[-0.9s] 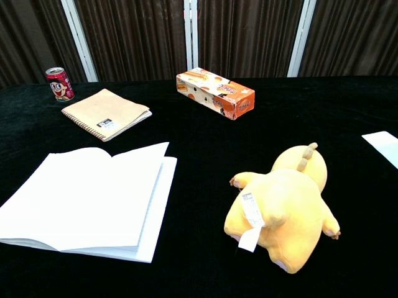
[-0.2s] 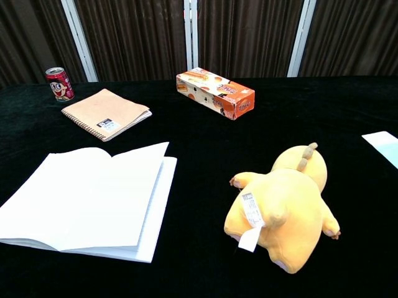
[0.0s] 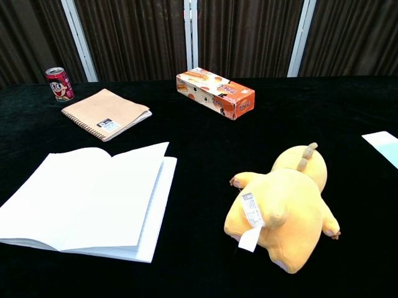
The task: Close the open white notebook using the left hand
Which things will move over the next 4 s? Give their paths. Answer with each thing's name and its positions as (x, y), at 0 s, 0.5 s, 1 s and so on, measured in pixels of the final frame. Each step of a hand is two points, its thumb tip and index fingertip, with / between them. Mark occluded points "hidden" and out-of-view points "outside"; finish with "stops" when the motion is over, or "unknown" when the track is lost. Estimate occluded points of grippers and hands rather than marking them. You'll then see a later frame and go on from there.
white notebook: (91, 202) (91, 202) (91, 202) (91, 202) (92, 201) (97, 193) (106, 178) (121, 201) (121, 202)
left hand: outside outside (0, 243)/(40, 174) (0, 247)/(53, 180) (10, 243)/(62, 180) (22, 225)/(67, 168) (37, 191)/(80, 143) (48, 162)/(88, 97) (0, 160)/(27, 89)

